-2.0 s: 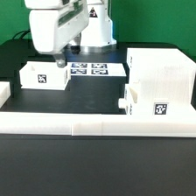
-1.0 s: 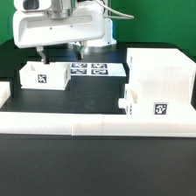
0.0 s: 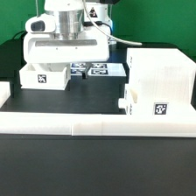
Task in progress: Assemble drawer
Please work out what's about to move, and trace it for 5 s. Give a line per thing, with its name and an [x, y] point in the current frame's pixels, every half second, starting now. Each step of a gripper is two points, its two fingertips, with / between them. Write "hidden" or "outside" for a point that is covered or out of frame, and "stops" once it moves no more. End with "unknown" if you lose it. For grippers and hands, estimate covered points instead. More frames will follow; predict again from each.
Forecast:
white drawer with knob and marker tags: [45, 75] [47, 76] [52, 74] [63, 70] [71, 70] [75, 75] [85, 78] [95, 80] [100, 80] [105, 80] [106, 81]
gripper: [54, 79]/[80, 78] [63, 79]/[72, 79] [67, 79]/[68, 79] [80, 74]/[82, 74] [89, 69]/[91, 69] [89, 72]/[90, 71] [88, 74]/[88, 73] [86, 76]/[86, 75] [89, 76]/[89, 76] [95, 76]/[95, 75] [97, 77]/[97, 77]

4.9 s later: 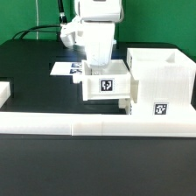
white drawer with knob and marker tags: [106, 80] [110, 84] [112, 85] [112, 85] [114, 85] [116, 85] [119, 85] [119, 84] [119, 84] [119, 84] [122, 84]
gripper: [96, 76]/[95, 76] [100, 81]/[100, 81] [103, 81]/[103, 81] [104, 81]/[104, 80] [104, 81]/[104, 80] [106, 81]/[106, 81] [108, 82]/[107, 81] [107, 81]/[106, 75] [91, 60]/[90, 51] [70, 57]/[70, 47] [64, 77]/[62, 62]

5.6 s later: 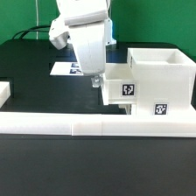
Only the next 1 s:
white drawer with knob and marker tags: [126, 84] [132, 83] [135, 82]
gripper: [97, 82]/[95, 66] [108, 81]/[107, 64] [106, 81]/[105, 65]

